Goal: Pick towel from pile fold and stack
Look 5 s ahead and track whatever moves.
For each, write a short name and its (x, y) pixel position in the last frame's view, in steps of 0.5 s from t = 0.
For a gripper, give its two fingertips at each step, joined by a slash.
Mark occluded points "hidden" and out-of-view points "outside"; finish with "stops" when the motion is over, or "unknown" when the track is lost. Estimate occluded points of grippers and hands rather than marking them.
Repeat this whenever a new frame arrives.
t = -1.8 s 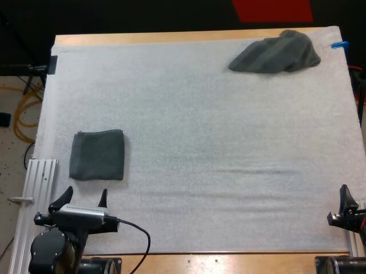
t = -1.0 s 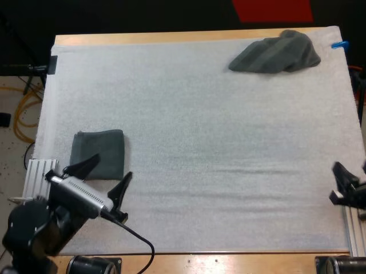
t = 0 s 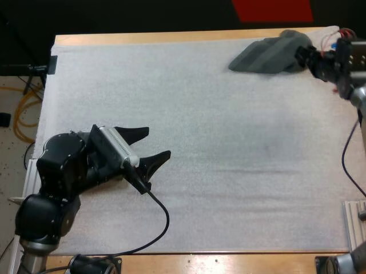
dark grey towel: (277, 54) (277, 54) (280, 44) (283, 43) (282, 117) (261, 164) (218, 133) (217, 127) (217, 124) stops
robot's left gripper: (151, 134)/(169, 154) (153, 134)/(171, 152) (153, 134)/(171, 152) (153, 131)/(171, 150) (151, 152)/(168, 172) (146, 171)/(162, 192) (146, 171)/(162, 192) (144, 169)/(161, 190) (147, 166)/(164, 185) (148, 169)/(164, 188) (148, 169)/(165, 188)
robot's right gripper: (300, 52)/(320, 57) (291, 52)/(306, 62) (294, 45)/(294, 45) (297, 9)/(298, 9) (305, 97)/(306, 97) (265, 153)/(265, 153) (217, 100)/(222, 100) (220, 112)/(238, 104) (240, 147)/(258, 140) (235, 145)/(252, 143) (250, 145)/(251, 145)

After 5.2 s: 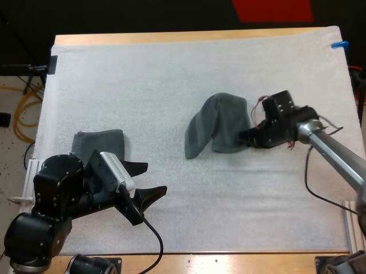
dark grey towel: (217, 124) (226, 118) (268, 122) (250, 135) (233, 148) (226, 153) (226, 153) (226, 153) (227, 154) (235, 158) (262, 138)
robot's right gripper: (253, 139)/(253, 139) (272, 106)/(273, 106) (320, 80)/(321, 79) (233, 122)/(233, 122) (178, 162)/(180, 160) (174, 160)/(191, 143) (232, 153)/(254, 141) (247, 173)/(268, 166) (250, 164)/(256, 163) (258, 163)/(260, 162) (279, 133)/(280, 133)

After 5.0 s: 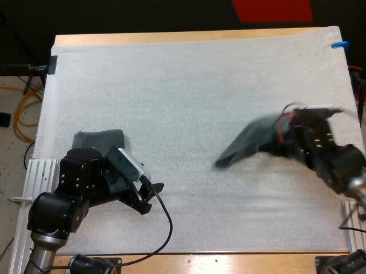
dark grey towel: (262, 138) (261, 133) (221, 163) (204, 172) (202, 174) (203, 174) (204, 174) (205, 173) (206, 173) (212, 163) (227, 137)
robot's left gripper: (144, 167)/(163, 183) (154, 169)/(170, 186) (154, 170)/(171, 186) (154, 170)/(171, 186) (153, 170)/(170, 187) (150, 176)/(167, 193) (152, 179)/(169, 198) (168, 193)/(186, 212) (175, 194)/(193, 207) (179, 197)/(180, 198) (174, 146)/(175, 146)
robot's right gripper: (279, 133)/(280, 133) (281, 126)/(282, 126) (197, 180)/(204, 169) (205, 178)/(219, 156) (245, 183)/(259, 163) (248, 192)/(260, 172) (248, 183)/(252, 176) (260, 174)/(261, 174) (261, 174)/(261, 173) (265, 169)/(265, 168) (280, 110)/(281, 110)

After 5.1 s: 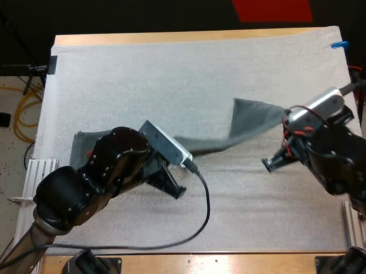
dark grey towel: (230, 131) (223, 203) (216, 192) (210, 169) (204, 160) (202, 156) stops
robot's left gripper: (176, 154)/(177, 155) (173, 193)/(174, 194) (179, 149)/(179, 150) (175, 121)/(175, 122) (160, 98)/(175, 106) (132, 90)/(153, 98) (118, 156)/(138, 162) (129, 184)/(146, 189) (129, 183)/(147, 188) (130, 182)/(148, 187) (151, 187)/(167, 187)
robot's right gripper: (282, 115)/(282, 114) (273, 179)/(274, 178) (264, 153)/(264, 152) (257, 121)/(258, 121) (244, 107)/(266, 97) (260, 103)/(283, 92) (275, 164)/(298, 155) (259, 195)/(279, 192) (245, 192)/(262, 194) (250, 193)/(250, 193) (250, 194)/(251, 194)

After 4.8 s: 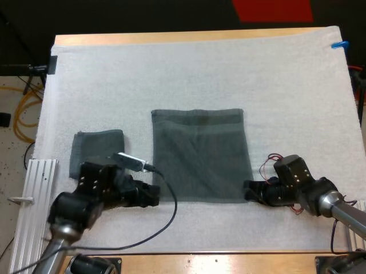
dark grey towel: (202, 156) (202, 156) (202, 156) (202, 169) (201, 161) (200, 153) (200, 144) stops
robot's left gripper: (145, 183)/(162, 185) (156, 189)/(172, 186) (166, 189)/(172, 188) (167, 211)/(167, 211) (165, 170)/(165, 170) (162, 143)/(163, 142) (161, 139)/(163, 137) (151, 119)/(161, 115) (121, 119)/(140, 122) (116, 142)/(136, 145) (128, 156)/(145, 158)
robot's right gripper: (250, 194)/(251, 194) (250, 194)/(251, 194) (250, 194)/(250, 194) (255, 196)/(256, 196) (243, 166)/(243, 166) (240, 135)/(241, 135) (237, 129)/(243, 131) (231, 117)/(253, 111) (260, 135)/(288, 124) (271, 139)/(301, 131) (272, 115)/(295, 113)

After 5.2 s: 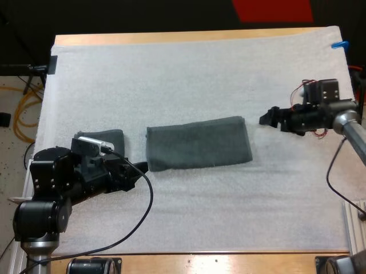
dark grey towel: (199, 144) (199, 144) (207, 143) (231, 139) (251, 136) (243, 137) stops
robot's left gripper: (129, 161)/(146, 163) (131, 163)/(147, 165) (133, 164)/(148, 166) (133, 164)/(148, 166) (135, 165)/(151, 168) (146, 172)/(161, 177) (142, 167)/(158, 171) (167, 147)/(187, 145) (209, 148)/(230, 139) (221, 143)/(241, 131) (225, 145)/(247, 133)
robot's right gripper: (264, 123)/(284, 122) (232, 137)/(249, 133) (233, 142)/(236, 141) (284, 120)/(285, 120) (264, 128)/(264, 127) (238, 135)/(239, 135) (214, 131)/(234, 124) (242, 124)/(268, 99) (279, 161)/(310, 136) (297, 175)/(333, 149) (297, 175)/(333, 149)

